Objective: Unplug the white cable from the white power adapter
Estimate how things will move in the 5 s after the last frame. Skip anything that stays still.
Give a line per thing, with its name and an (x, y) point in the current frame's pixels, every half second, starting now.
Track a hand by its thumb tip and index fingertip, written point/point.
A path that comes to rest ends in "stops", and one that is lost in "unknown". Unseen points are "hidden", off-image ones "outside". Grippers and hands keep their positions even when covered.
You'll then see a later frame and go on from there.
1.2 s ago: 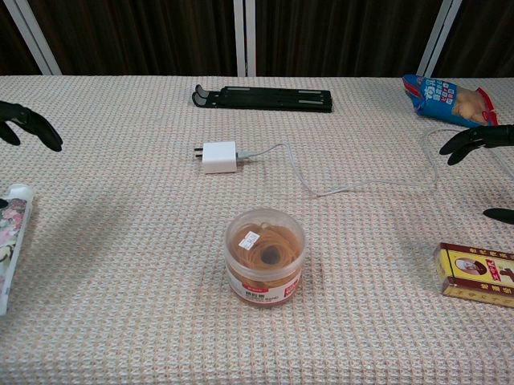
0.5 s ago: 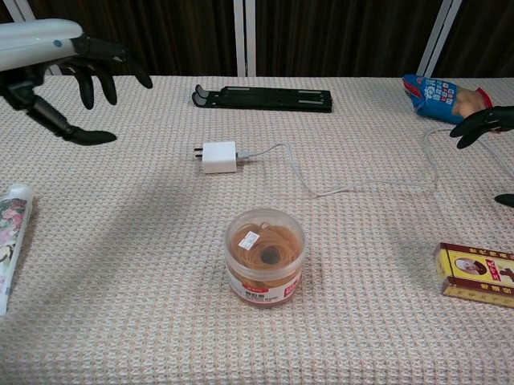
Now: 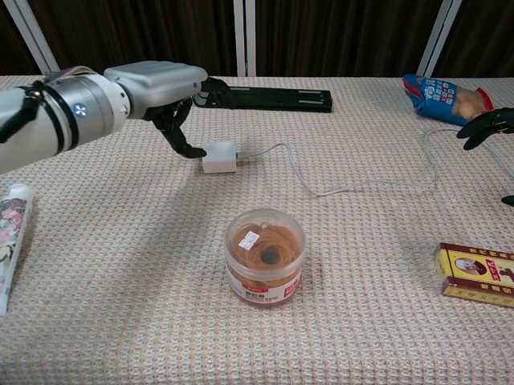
white power adapter: (218, 157) (218, 155) (217, 148) (217, 148) (218, 145) (217, 133) (215, 117) (221, 111) (228, 110) stops
left robot hand: (206, 153)/(231, 104) (221, 166)/(243, 125) (216, 159)/(231, 125) (217, 157)/(228, 132) (217, 155)/(225, 132) (218, 144)/(224, 119) (216, 129)/(222, 100) (224, 124)/(229, 93) (231, 122)/(235, 93) stops
right robot hand: (501, 200)/(456, 137) (510, 200)/(467, 136) (512, 200)/(472, 137) (512, 201)/(472, 138) (512, 197)/(471, 135) (477, 165)/(443, 107) (375, 112)/(361, 73) (286, 105)/(286, 86) (261, 117)/(265, 102) (250, 114)/(256, 102) (249, 114)/(256, 103)

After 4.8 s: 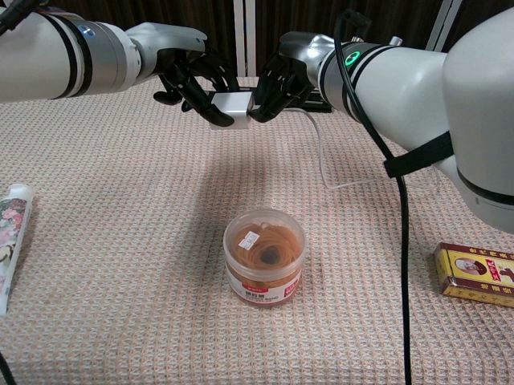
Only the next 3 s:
white power adapter: (230, 110) (225, 111) (203, 122) (198, 137) (196, 144) stops
white cable: (387, 178) (385, 184) (396, 190) (401, 190) stops
left robot hand: (234, 122)/(239, 93) (226, 122)/(231, 93) (204, 134)/(210, 105) (168, 122)/(183, 88) (69, 99)/(89, 59) outside outside
right robot hand: (248, 113)/(255, 102) (250, 116)/(258, 106) (290, 112)/(297, 102) (292, 124)/(299, 102) (346, 98)/(351, 73) outside outside

